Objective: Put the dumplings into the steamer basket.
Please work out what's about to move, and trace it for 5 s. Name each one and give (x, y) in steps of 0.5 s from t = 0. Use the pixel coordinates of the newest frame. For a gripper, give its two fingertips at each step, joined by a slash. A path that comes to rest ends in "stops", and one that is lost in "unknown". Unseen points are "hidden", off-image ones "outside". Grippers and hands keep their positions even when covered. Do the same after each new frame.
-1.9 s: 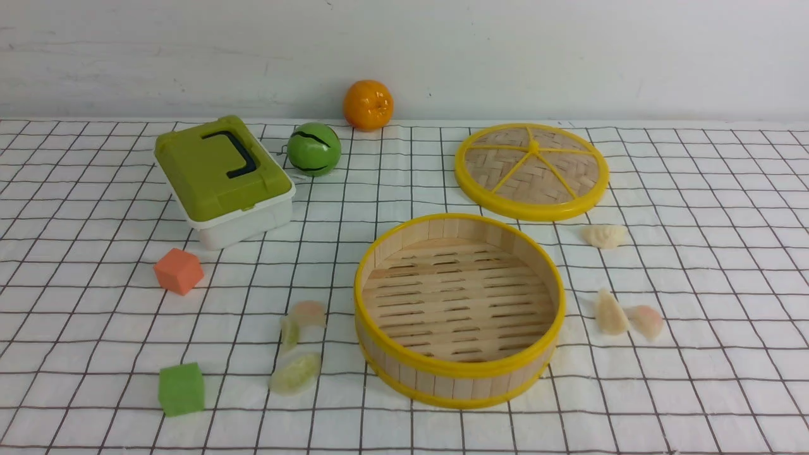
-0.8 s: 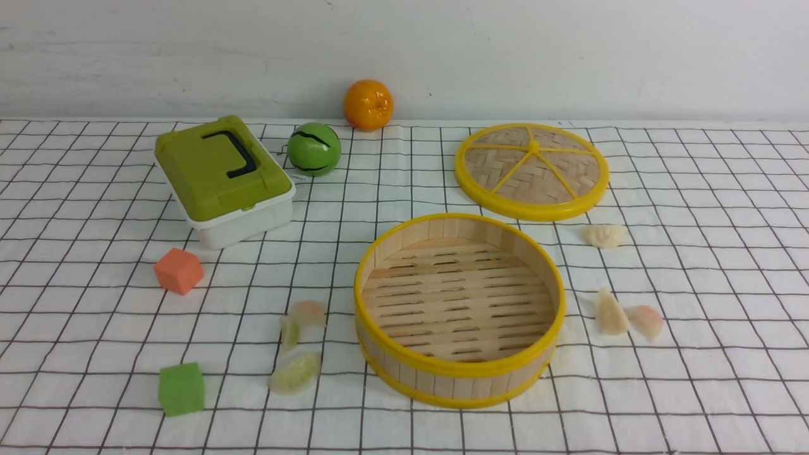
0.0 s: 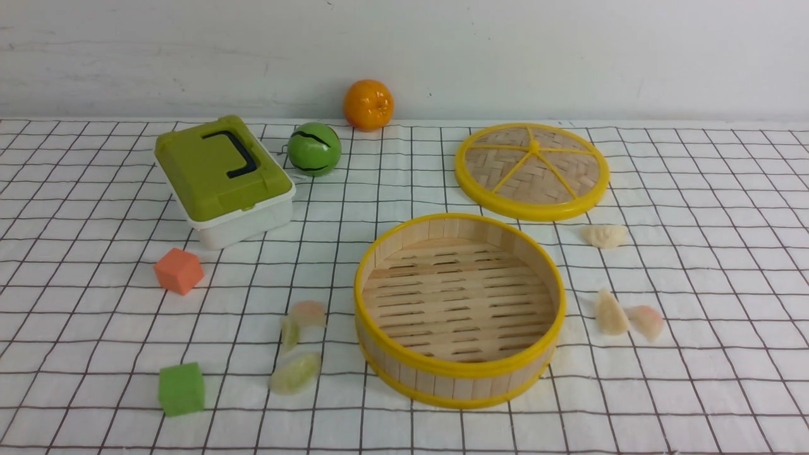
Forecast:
small green dumpling: (289, 332) (289, 332) (289, 332) (289, 332) (289, 332) (289, 332) (286, 310) (283, 287) (306, 263) (435, 234) (421, 278)
robot's left gripper: outside outside outside (139, 160)/(139, 160) (181, 292)/(181, 292) (326, 306)/(326, 306) (283, 310)/(310, 308) (285, 335)/(302, 334) (286, 224)/(303, 224) (438, 227)/(454, 224) (421, 283)/(436, 283)
robot's right gripper: outside outside outside outside (670, 394)/(671, 394) (650, 411)/(651, 410) (653, 412)/(654, 411) (646, 405)/(648, 404) (645, 403)/(647, 402) (639, 400)/(642, 399) (636, 407)/(639, 406)

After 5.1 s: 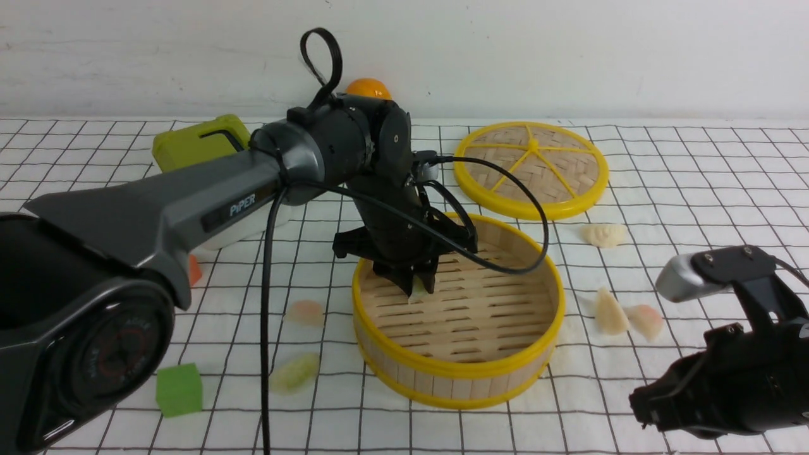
large green dumpling: (295, 373) (295, 373) (295, 373) (295, 373) (295, 373) (296, 375) (297, 352) (332, 315) (467, 266) (460, 287) (452, 293)
robot's left gripper: (420, 285)/(437, 285) (426, 245)/(459, 242) (330, 205)/(357, 210) (286, 337)/(311, 348) (292, 360)/(315, 372) (298, 364)/(318, 370) (297, 352)/(317, 355) (315, 273)/(335, 274) (475, 255)/(495, 255) (455, 271)/(474, 270) (441, 274)/(469, 271)
robot's right gripper: (636, 408)/(639, 407) (634, 415)/(638, 414) (632, 417)/(635, 415) (624, 416)/(628, 414) (619, 423)/(626, 420) (614, 422)/(622, 418) (613, 422)/(622, 418) (613, 403)/(623, 399) (615, 407)/(626, 402) (615, 409)/(626, 404) (609, 416)/(622, 411)

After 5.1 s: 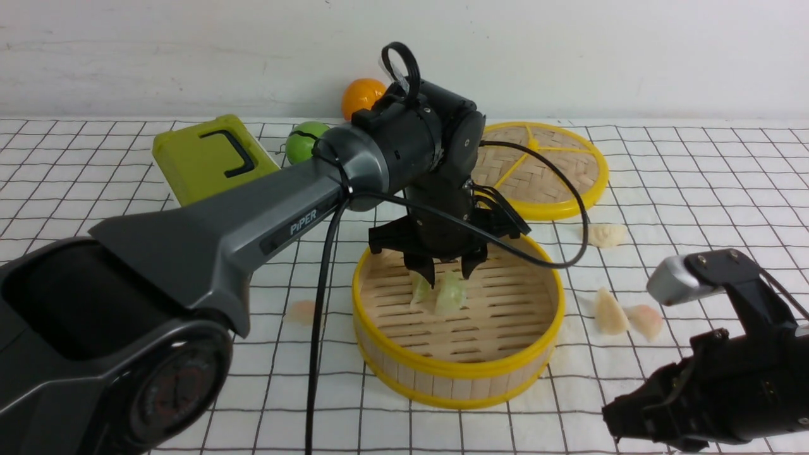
pink dumpling: (306, 313) (306, 313) (306, 313) (306, 313) (304, 313) (295, 308) (297, 319) (295, 321) (338, 258) (398, 224) (495, 293)
robot's left gripper: (442, 273)/(473, 269) (383, 137)/(409, 140) (271, 261)/(294, 255) (292, 296)/(328, 283) (292, 304)/(319, 300) (300, 280)/(304, 280) (283, 299)/(315, 299) (291, 308)/(313, 324) (288, 317)/(305, 325) (436, 207)/(456, 205) (494, 281)/(515, 280)
robot's right gripper: (608, 420)/(621, 415) (608, 428)/(622, 421) (608, 420)/(623, 413) (643, 422)/(662, 416) (646, 420)/(666, 414) (645, 417)/(666, 410) stops

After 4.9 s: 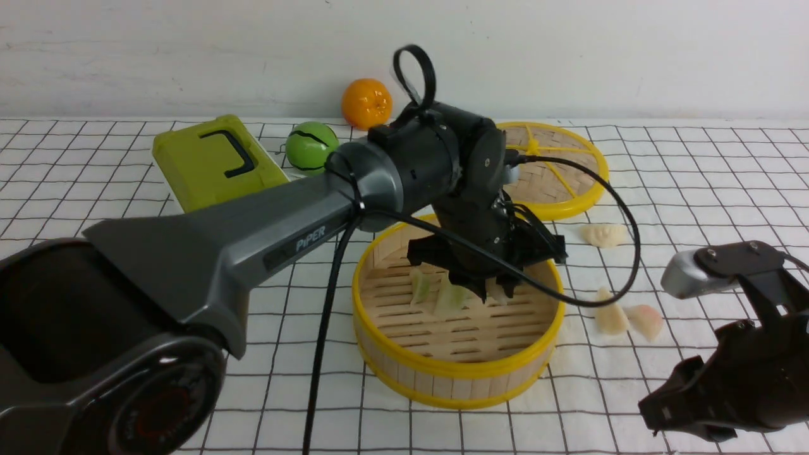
pink dumpling: (497, 291) (488, 305) stops
white dumpling: (611, 313) (611, 313) (611, 313) (611, 313) (611, 313) (611, 313) (614, 310) (622, 300) (630, 291) (637, 272) hidden
robot's left gripper: (497, 286)/(518, 286) (484, 302)/(515, 302) (484, 270)/(519, 271) (496, 33)/(497, 33) outside (96, 286)/(96, 286) outside outside outside outside outside
robot's right gripper: (644, 414)/(667, 407) (644, 415)/(666, 408) (644, 419)/(667, 411) (641, 395)/(664, 388) (659, 302)/(683, 298) (641, 259)/(674, 257) (579, 301)/(606, 298) (603, 318)/(639, 313) (612, 326)/(633, 324) (559, 242)/(582, 242) (399, 317)/(422, 316)

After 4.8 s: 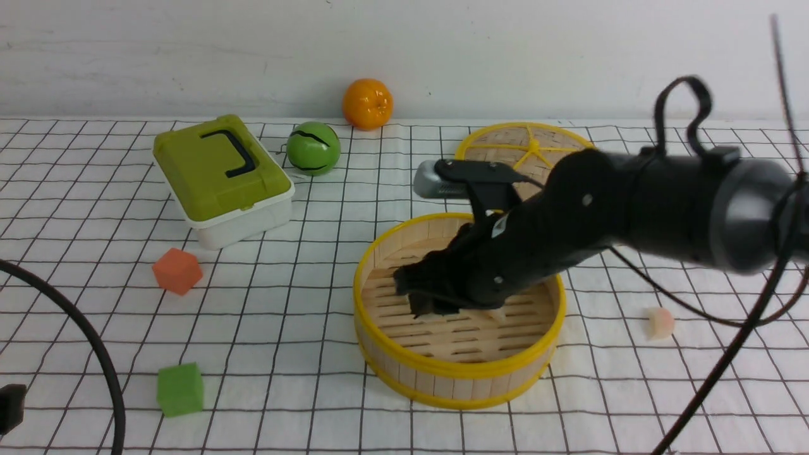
white dumpling: hidden hidden hidden hidden (604, 235) (604, 235) (609, 220) (628, 158) hidden (462, 334) (463, 339)
robot's right gripper: (418, 299)/(441, 297) (397, 324)/(424, 324) (395, 303)/(432, 305) (579, 256)/(579, 256) (629, 252)/(673, 245) (580, 228)/(614, 214) (609, 257)/(619, 252) (608, 165)/(621, 162) (447, 329)/(459, 322) (458, 352)/(471, 345) (444, 331)/(491, 309)

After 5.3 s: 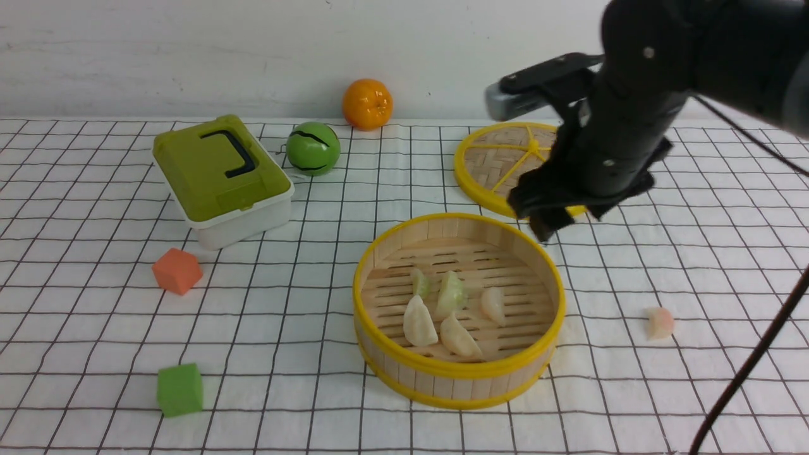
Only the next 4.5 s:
pink dumpling: (660, 324) (660, 324) (662, 326) (665, 330) (545, 283) (515, 319) (498, 336) (492, 334) stops
robot's left gripper: outside (4, 390)/(4, 390) (79, 392)/(79, 392) (80, 386)/(80, 386) (81, 386)/(82, 386) (81, 385)/(83, 385) (81, 385)/(83, 385) (70, 367)/(73, 367) (65, 357)/(70, 358) (64, 357)/(70, 358)
robot's right gripper: (533, 233)/(583, 212) (624, 312)/(664, 311) (643, 312)/(685, 310) (651, 325)/(670, 325) (533, 281)/(550, 278) (487, 330)/(502, 323) (481, 332)/(505, 321) (539, 214)/(570, 195) outside (738, 373)/(739, 372)

